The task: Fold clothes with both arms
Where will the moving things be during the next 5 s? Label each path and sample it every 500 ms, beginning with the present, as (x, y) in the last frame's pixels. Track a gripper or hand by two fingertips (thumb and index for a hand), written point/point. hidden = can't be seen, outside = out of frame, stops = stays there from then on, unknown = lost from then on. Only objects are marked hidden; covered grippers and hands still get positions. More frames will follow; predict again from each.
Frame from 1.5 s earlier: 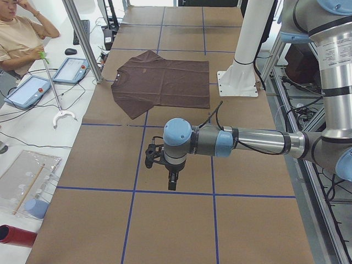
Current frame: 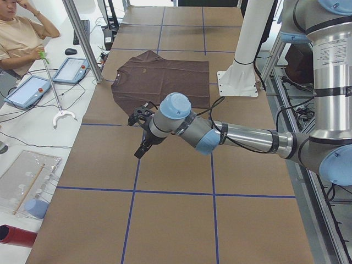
hand on the right: (17, 4)/(15, 1) (16, 8)/(14, 4) (16, 12)/(13, 8) (15, 16)/(12, 11) (16, 9)/(14, 4) (16, 10)/(15, 5) (17, 12)/(15, 7) stops
robot's right gripper: (172, 2)/outside (160, 1)/outside (150, 18)/(150, 15) (146, 42)/(147, 39) (148, 50)/(149, 47) (148, 51)/(149, 48) stops

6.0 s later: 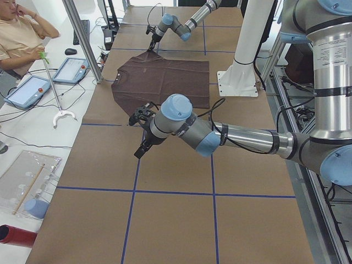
robot's left gripper: (138, 155)/(150, 140) (138, 155)/(150, 141) (138, 155)/(150, 141) (137, 154)/(150, 140) (133, 140)/(147, 128) (128, 111)/(138, 99) (127, 109)/(130, 96) (125, 115)/(125, 109) (127, 118)/(127, 113) (131, 119)/(132, 114) (132, 119)/(133, 114)
robot's right gripper: (149, 51)/(149, 51) (146, 51)/(146, 51) (145, 55)/(145, 55) (144, 61)/(144, 60) (143, 56)/(144, 49) (146, 36)/(146, 30) (149, 26)/(148, 21) stops

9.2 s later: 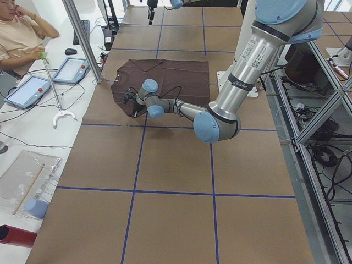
hand on the right: (17, 13)/(15, 8) (17, 11)/(16, 5) (18, 10)/(17, 4) (19, 10)/(19, 4) (21, 10)/(21, 5) stops
robot's left gripper: (132, 117)/(133, 115) (132, 107)/(132, 107) (136, 90)/(136, 90) (139, 90)/(140, 86) (143, 89)/(144, 79) (159, 84)/(161, 73) (184, 91)/(184, 80) (200, 103)/(199, 93) (206, 106)/(205, 99) stops
robot's right gripper: (151, 25)/(150, 20) (151, 25)/(150, 20) (150, 25)/(150, 20) (150, 25)/(150, 20) (153, 30)/(154, 25) (170, 42)/(171, 38) (192, 52)/(193, 48) (198, 53)/(199, 50) stops

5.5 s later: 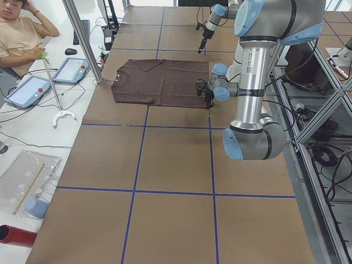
hand on the right: (23, 8)/(23, 3) (23, 8)/(23, 3) (23, 8)/(24, 3) (23, 9)/(23, 3) (22, 9)/(23, 4) (22, 10)/(22, 5) (22, 11)/(22, 6) (20, 12)/(19, 6) (17, 12)/(15, 6) stops
robot's left gripper: (207, 108)/(206, 102) (207, 109)/(206, 102) (207, 109)/(206, 102) (206, 105)/(206, 105) (207, 100)/(207, 100) (208, 99)/(208, 99) stops
robot's right gripper: (199, 54)/(200, 50) (199, 54)/(200, 50) (199, 54)/(200, 50) (199, 54)/(200, 51) (201, 57)/(203, 54) (203, 59)/(205, 56) (203, 62)/(206, 58) (204, 62)/(206, 58) stops

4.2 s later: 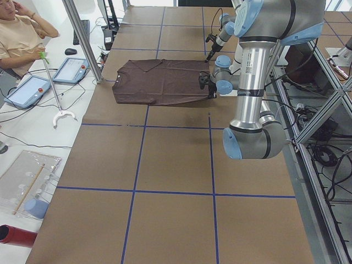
brown T-shirt: (162, 82) (162, 82) (162, 82) (164, 81) (168, 79) (173, 80) (176, 81) (170, 82) (165, 83) stops
robot's left gripper: (209, 98)/(209, 98) (209, 97)/(209, 97) (209, 97)/(209, 96) (210, 96)/(210, 96) (211, 92)/(211, 92) (223, 74)/(223, 74) (209, 69)/(209, 69) (173, 76)/(173, 76) (150, 89)/(150, 89) (142, 100)/(142, 100) (143, 104)/(143, 104)
robot's right gripper: (206, 62)/(208, 59) (206, 62)/(208, 59) (206, 63)/(208, 59) (206, 61)/(206, 61) (207, 56)/(207, 56) (213, 38)/(213, 38) (203, 32)/(203, 32) (180, 38)/(180, 38) (162, 48)/(163, 48) (154, 58)/(154, 58) (153, 61)/(153, 61)

